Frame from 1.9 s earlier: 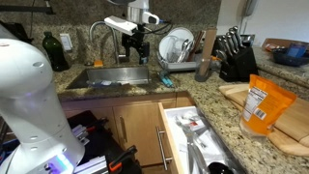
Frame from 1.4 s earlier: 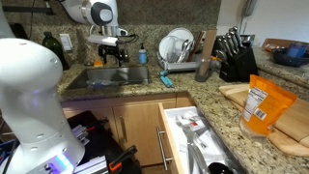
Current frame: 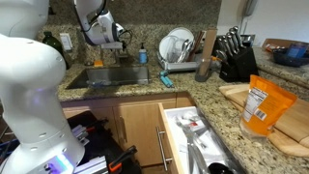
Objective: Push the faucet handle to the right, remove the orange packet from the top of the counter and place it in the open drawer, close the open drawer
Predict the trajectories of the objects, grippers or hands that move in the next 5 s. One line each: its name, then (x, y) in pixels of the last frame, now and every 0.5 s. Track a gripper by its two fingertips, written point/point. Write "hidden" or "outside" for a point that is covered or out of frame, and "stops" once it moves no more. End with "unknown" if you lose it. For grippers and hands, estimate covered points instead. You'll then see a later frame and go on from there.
gripper: (123, 50)/(112, 50) (126, 49)/(116, 49) (127, 51)/(117, 51) (130, 48)/(120, 48) (131, 49)/(122, 49) (140, 41)/(131, 42) (139, 41)/(130, 43) (143, 32)/(134, 35) (147, 24)/(138, 29) (149, 26)/(140, 31) (172, 31)/(163, 41)

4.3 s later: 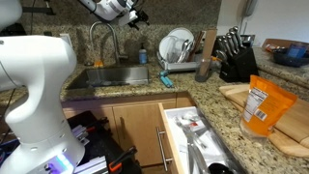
gripper: (148, 24)/(139, 29) (161, 30)/(152, 37) (172, 31)/(164, 43) (176, 32)/(168, 45) (220, 17)/(211, 38) (215, 19)/(207, 40) (240, 36)/(229, 54) (227, 38)/(222, 54) (243, 40)/(244, 49) (234, 52)/(243, 55) (266, 61)/(282, 58)

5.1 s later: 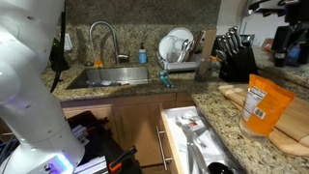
orange packet: (264, 108) (264, 108) (264, 108) (264, 108) (264, 108) (263, 109) (263, 108) (274, 99) (265, 74) (250, 83) (236, 96)
gripper: (283, 68)/(303, 64) (283, 70)/(304, 69) (295, 71)/outside (267, 81)/(287, 81) (262, 89)/(281, 90) (257, 98)/(272, 99) (261, 102)/(266, 103) (276, 93)/(276, 93) (269, 66)/(269, 66) (261, 75)/(261, 75) (238, 87)/(238, 87)

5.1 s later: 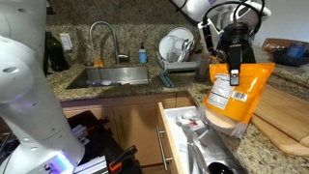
orange packet: (234, 97) (229, 97) (216, 99) (211, 101) (209, 104) (208, 106) (206, 109) (203, 115) (201, 119) (204, 130) (207, 139)
gripper: (236, 86)/(236, 86) (235, 83)/(235, 83) (215, 90)/(215, 90) (212, 90)/(212, 90) (206, 99)/(206, 99) (208, 95)/(208, 95) (207, 96)/(207, 96) (203, 104)/(203, 104) (201, 105)/(201, 105) (204, 101)/(197, 109) (205, 96)/(192, 111)

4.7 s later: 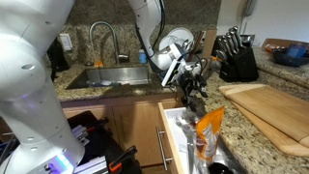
orange packet: (208, 139) (207, 139) (207, 139) (207, 139) (207, 139) (207, 139) (205, 138) (201, 137) (198, 136) (193, 136) (188, 137)
gripper: (205, 98)/(195, 111) (204, 96)/(192, 111) (220, 90)/(210, 108) (236, 90)/(230, 113) (253, 112)/(241, 122) (276, 126)/(251, 134) (256, 126)/(229, 133) (256, 113)/(228, 127) (242, 91)/(218, 112) (242, 90)/(218, 111) (232, 102)/(210, 121)

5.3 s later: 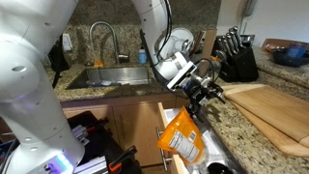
orange packet: (185, 140) (185, 140) (185, 140) (185, 143) (185, 144) (185, 144) (185, 144) (186, 144) (185, 140) (185, 134) (188, 128)
gripper: (223, 103)/(203, 121) (224, 98)/(205, 115) (216, 101)/(196, 115) (179, 112)/(169, 118) (174, 114)/(172, 116) (162, 124)/(171, 126) (151, 126)/(164, 141) (157, 120)/(165, 140) (153, 128)/(161, 138) (150, 132)/(163, 133) (161, 126)/(176, 122)

